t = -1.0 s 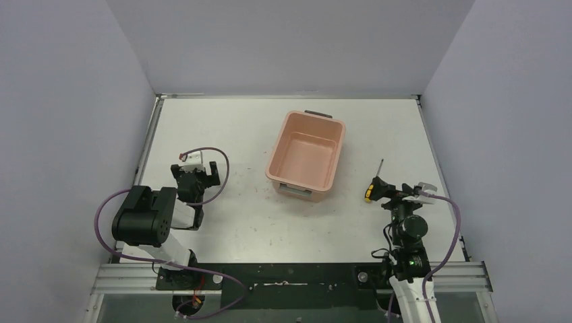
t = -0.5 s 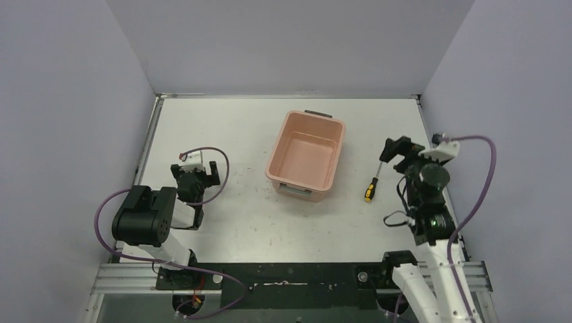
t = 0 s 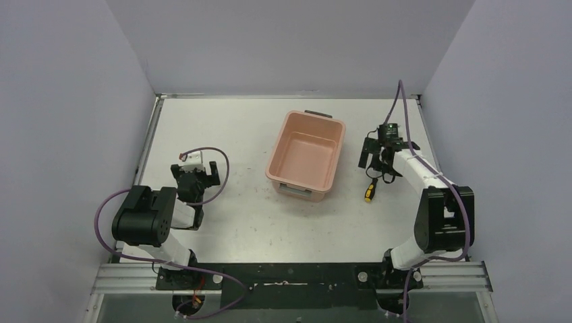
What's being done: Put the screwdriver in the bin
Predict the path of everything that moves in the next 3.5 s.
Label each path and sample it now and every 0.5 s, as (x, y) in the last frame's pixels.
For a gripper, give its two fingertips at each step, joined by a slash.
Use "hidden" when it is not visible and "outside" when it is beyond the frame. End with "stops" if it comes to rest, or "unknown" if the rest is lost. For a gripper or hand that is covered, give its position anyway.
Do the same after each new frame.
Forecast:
yellow and black screwdriver: (374, 182) (374, 182) (382, 152) (338, 138) (304, 158) (306, 168) stops
right gripper: (362, 166)/(391, 172) (368, 183)/(375, 185) (378, 152)/(385, 154) (333, 140)/(340, 141) (300, 160)/(307, 160) (302, 175)/(310, 175) (297, 163)/(329, 161) (310, 137)/(346, 137)

